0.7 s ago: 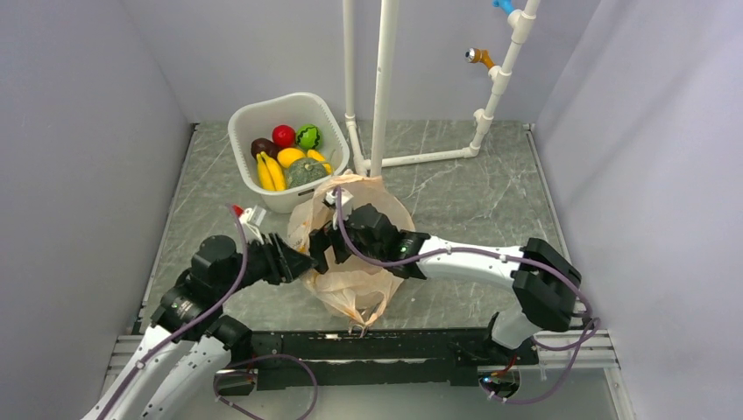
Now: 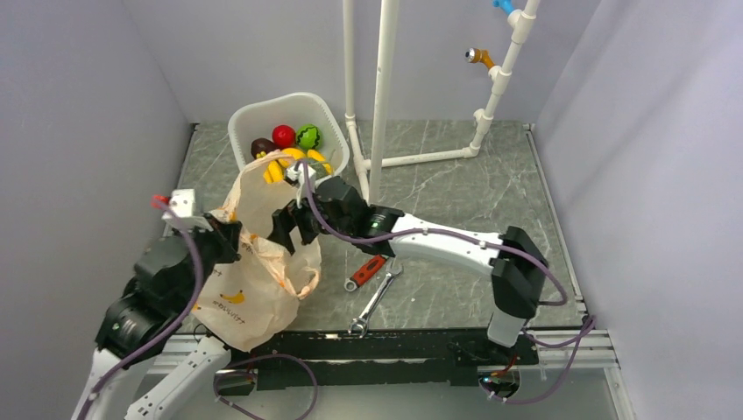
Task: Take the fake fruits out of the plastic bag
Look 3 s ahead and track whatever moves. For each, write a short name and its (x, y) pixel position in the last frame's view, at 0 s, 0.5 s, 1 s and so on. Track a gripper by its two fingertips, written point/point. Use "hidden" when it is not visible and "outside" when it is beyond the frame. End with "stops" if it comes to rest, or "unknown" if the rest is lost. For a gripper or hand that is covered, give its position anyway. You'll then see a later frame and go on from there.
beige plastic bag with banana print: (258, 258) (239, 262) (211, 225) (200, 213) (208, 210) stops
robot's left gripper: (240, 222)/(240, 222) (234, 236)/(234, 236) (197, 183)/(198, 183) (198, 209)/(238, 196) (158, 194)/(199, 190) (100, 206)/(148, 218) (71, 219)/(123, 235)
robot's right gripper: (265, 242)/(288, 219) (318, 234)/(341, 204) (372, 231)/(403, 209) (423, 214)/(463, 208) (475, 178)/(520, 180) (502, 163)/(549, 165) (506, 160)/(552, 161)

